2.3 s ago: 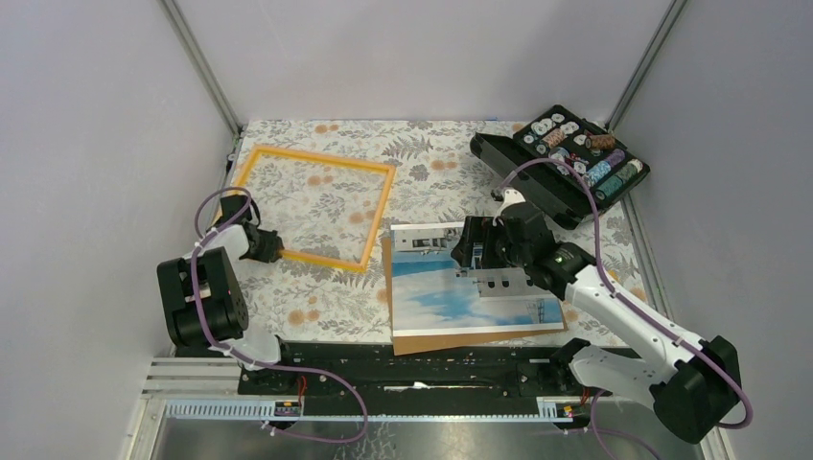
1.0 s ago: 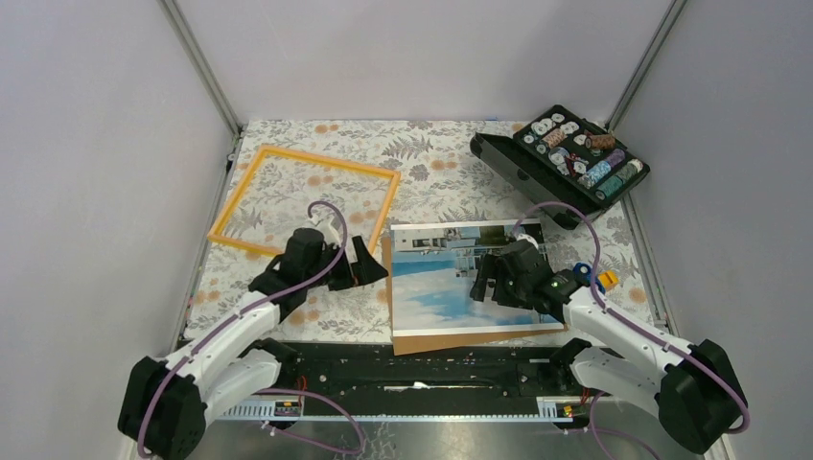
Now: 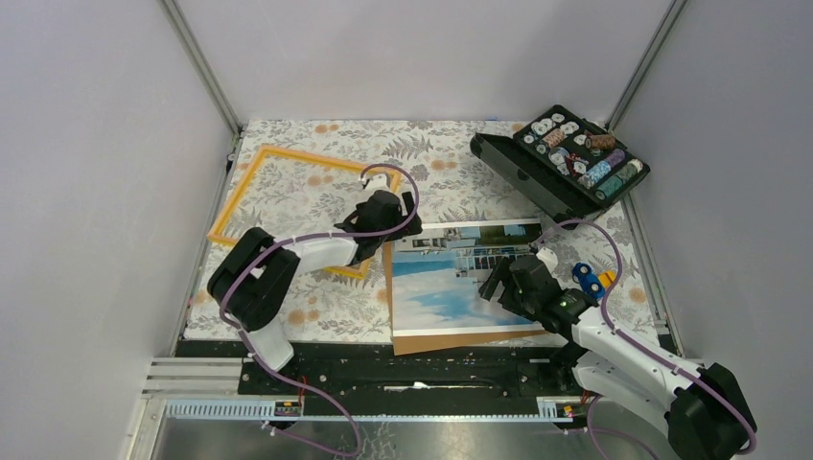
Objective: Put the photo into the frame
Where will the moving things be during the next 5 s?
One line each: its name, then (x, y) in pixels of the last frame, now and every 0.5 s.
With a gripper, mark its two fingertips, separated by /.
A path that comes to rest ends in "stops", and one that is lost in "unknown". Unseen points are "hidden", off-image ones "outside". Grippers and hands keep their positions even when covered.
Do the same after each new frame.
photo of building and blue sky: (473, 277) (473, 276) (474, 276) (474, 276) (474, 276) (474, 276) (474, 276) (474, 276) (474, 275) (475, 274) (399, 205)
robot's left gripper: (388, 227)/(419, 220) (389, 229)/(420, 221) (392, 228)/(423, 221) (395, 232)/(417, 225) (394, 229)/(419, 220) (398, 226)/(425, 218) (391, 230)/(418, 219) (398, 225)/(420, 213) (404, 235)/(415, 226) (420, 261)/(425, 258) (409, 228)/(409, 228)

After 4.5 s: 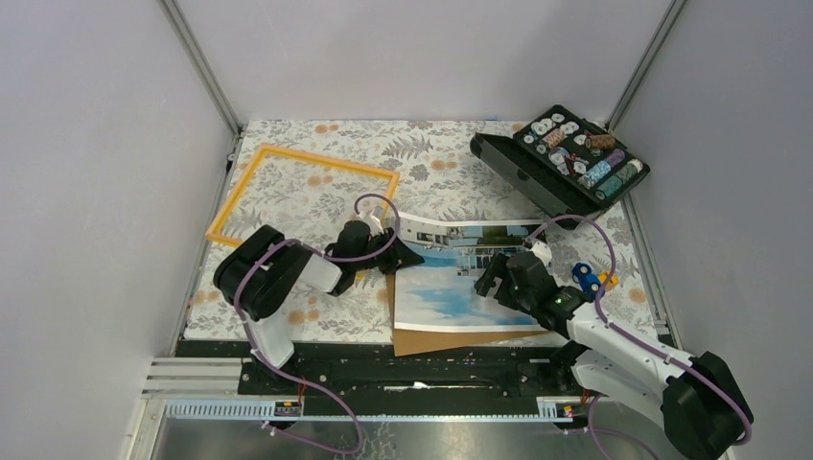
photo of building and blue sky: (475, 274) (393, 200) (311, 153) (268, 176) (299, 205) stops
robot's left gripper: (421, 260)/(424, 258) (406, 218)/(406, 218) (258, 127)/(258, 127) (315, 167)/(315, 167) (354, 187)/(354, 187) (348, 196)/(348, 196) stops
robot's right gripper: (476, 285)/(506, 296) (478, 275)/(510, 284) (480, 269)/(513, 275) (480, 279)/(512, 284) stops

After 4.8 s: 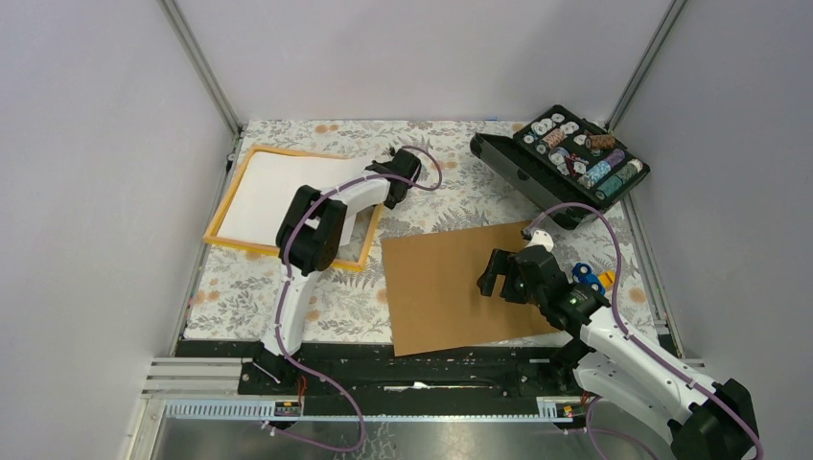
brown backing board: (469, 286) (469, 286) (469, 286) (469, 286) (469, 286) (469, 286) (469, 286) (470, 285) (471, 283) (470, 281) (468, 263)
robot's left gripper: (347, 191)/(347, 191) (344, 196)/(346, 197) (338, 191)/(359, 208) (354, 199)/(389, 205) (373, 275)/(402, 271) (385, 297)/(409, 288) (386, 293)/(411, 286) (384, 298)/(411, 290) (391, 294)/(418, 285) (391, 292)/(417, 281) (397, 260)/(416, 248)
robot's right gripper: (479, 281)/(511, 286) (478, 282)/(510, 287) (477, 283)/(510, 288) (477, 284)/(510, 289) (476, 290)/(509, 295) (520, 266)/(549, 287) (554, 260)/(578, 287) (540, 265)/(564, 290) (531, 256)/(555, 279) stops

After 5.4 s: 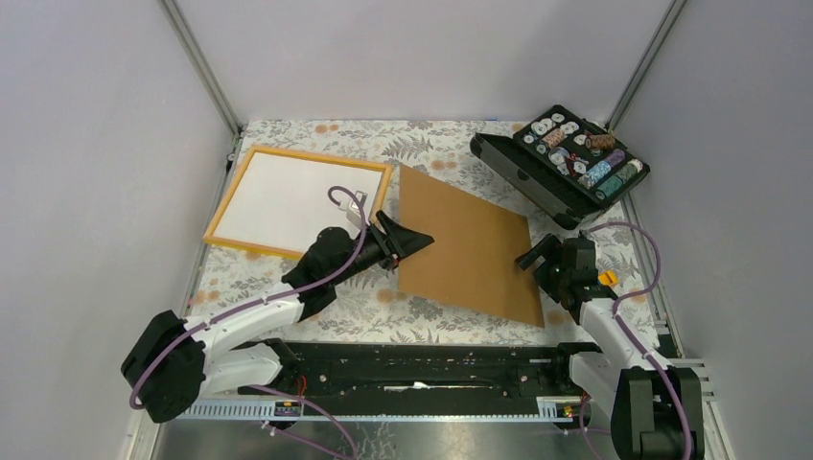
brown backing board: (466, 249) (462, 248) (461, 248) (459, 250) (457, 251) (446, 245) (446, 249) (403, 180) (358, 116) (301, 71) (298, 150)
robot's left gripper: (425, 246)/(433, 238) (418, 244)/(423, 242) (414, 250)/(417, 249) (408, 248)/(416, 247) (407, 253)/(414, 252) (404, 239)/(409, 239) (401, 241)/(406, 241) (370, 190)/(370, 190) (339, 143)/(340, 143) (298, 130)/(299, 130) (327, 163)/(328, 164)
robot's right gripper: (516, 260)/(538, 281) (512, 260)/(533, 281) (511, 262)/(533, 282) (503, 269)/(527, 286) (500, 269)/(524, 285) (496, 269)/(518, 284) stops

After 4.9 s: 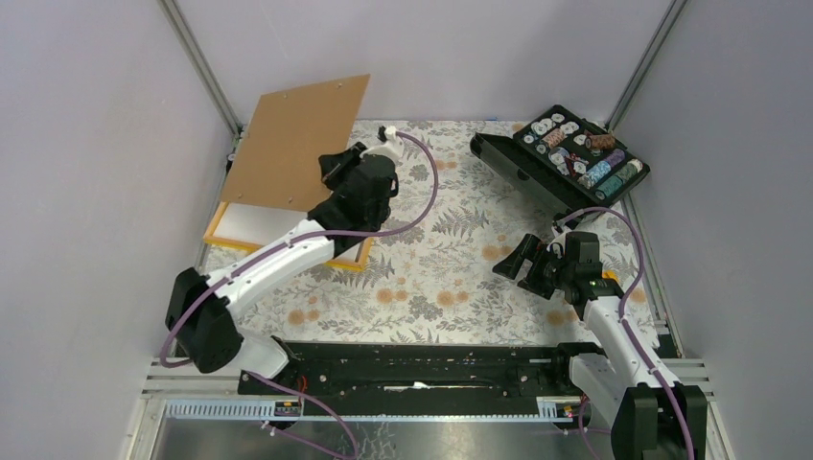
brown backing board: (297, 145) (302, 171) (304, 190) (300, 195) (297, 198) (296, 199) stops
robot's left gripper: (323, 158)/(323, 158) (339, 184)/(339, 184) (336, 199)/(336, 200) (332, 206)/(332, 206) (330, 204)/(340, 218) (329, 203)/(348, 221) (320, 211)/(345, 229) (327, 215)/(356, 232) (325, 206)/(357, 219) (355, 217)/(377, 224) (364, 226)/(389, 232)

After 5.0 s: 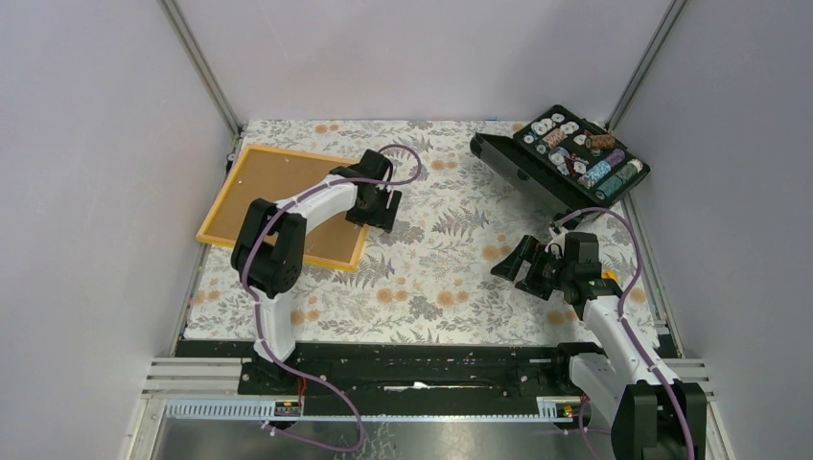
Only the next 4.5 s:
yellow wooden picture frame: (295, 205) (295, 205) (325, 213) (367, 232) (387, 241) (387, 241) (385, 245) (376, 256) stops
brown backing board: (295, 205) (295, 205) (325, 213) (367, 232) (387, 241) (387, 241) (385, 245) (376, 256) stops
robot's left gripper: (364, 225)/(389, 231) (358, 225)/(384, 230) (392, 234)/(412, 238) (447, 273)/(469, 278) (420, 208)/(449, 221) (395, 195)/(429, 206) stops
robot's right gripper: (492, 270)/(514, 283) (492, 270)/(514, 283) (492, 270)/(514, 283) (486, 278)/(512, 290) (459, 277)/(489, 287) (451, 261)/(473, 271) (456, 266)/(460, 267) (450, 245)/(456, 244) (447, 245)/(466, 246) (451, 252)/(460, 253)

